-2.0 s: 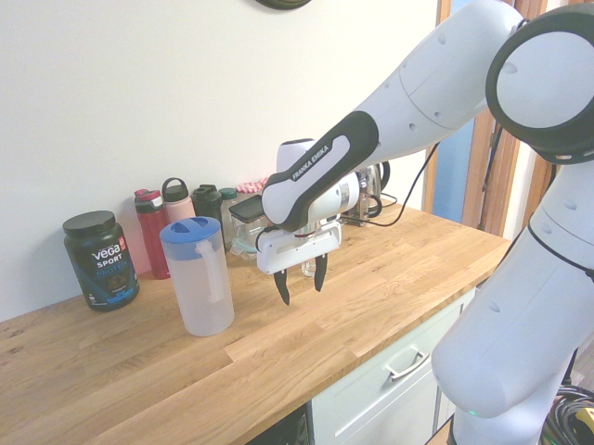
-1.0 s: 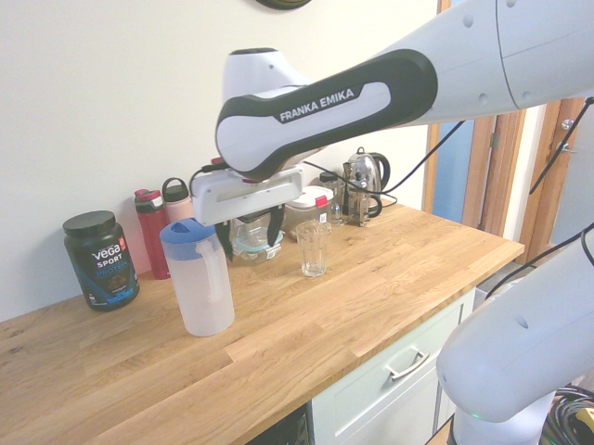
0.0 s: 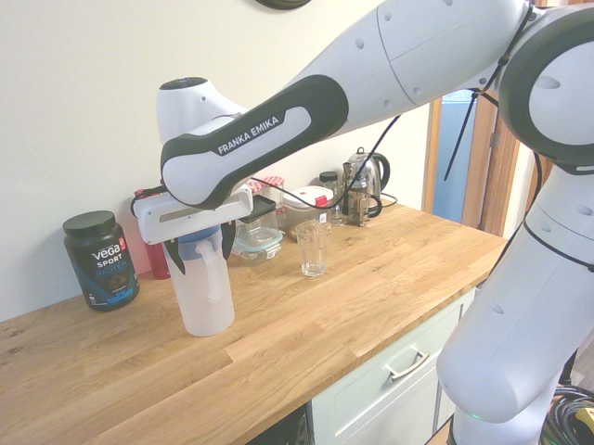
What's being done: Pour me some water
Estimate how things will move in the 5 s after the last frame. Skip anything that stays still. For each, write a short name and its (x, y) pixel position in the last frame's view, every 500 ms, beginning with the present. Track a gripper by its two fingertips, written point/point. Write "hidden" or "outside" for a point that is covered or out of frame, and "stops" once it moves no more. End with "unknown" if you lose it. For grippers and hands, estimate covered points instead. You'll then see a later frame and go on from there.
translucent pitcher with blue lid: (198, 276) (198, 276) (197, 276) (197, 276) (196, 278) (214, 236) (267, 207) (331, 206) (360, 209) (366, 222) (366, 231)
robot gripper: (184, 274)/(226, 260) (194, 279)/(227, 266) (201, 277)/(224, 264) (207, 273)/(220, 261) (206, 273)/(220, 261) (232, 221)/(247, 204) (296, 182)/(305, 174) (360, 177)/(362, 171) (387, 182)/(385, 176) (389, 197)/(387, 191) (386, 205)/(383, 200)

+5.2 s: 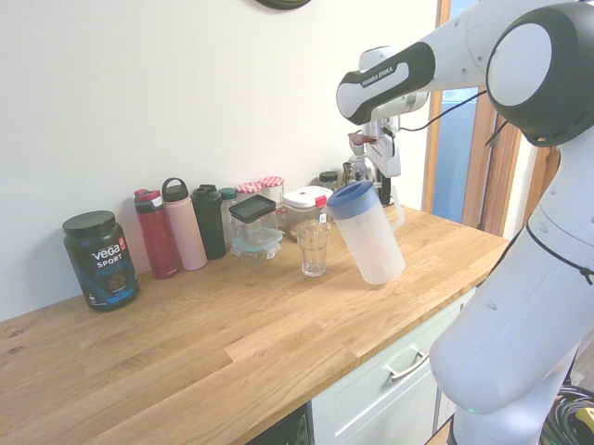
translucent pitcher with blue lid: (366, 232) (370, 218) (376, 214) (382, 215) (376, 215) (369, 216) (364, 215) (360, 202) (318, 193) (255, 212) (237, 225)
robot gripper: (386, 206)/(382, 200) (384, 190)/(380, 185) (387, 187)/(382, 183) (390, 188)/(385, 184) (386, 192)/(381, 188) (382, 196)/(377, 191) (379, 199)/(374, 194) (376, 182)/(372, 177) (340, 163)/(340, 157) (283, 185)/(288, 177) (256, 211)/(265, 202)

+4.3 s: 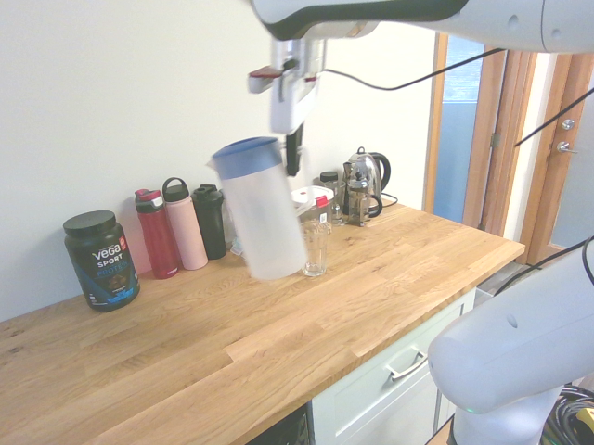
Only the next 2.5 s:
translucent pitcher with blue lid: (261, 208) (243, 220) (224, 233) (214, 259) (214, 271) (211, 274)
robot gripper: (291, 176)/(296, 169) (265, 202)/(272, 193) (239, 228)/(249, 218) (229, 261)/(240, 249) (231, 274)/(242, 261) (229, 278)/(241, 266)

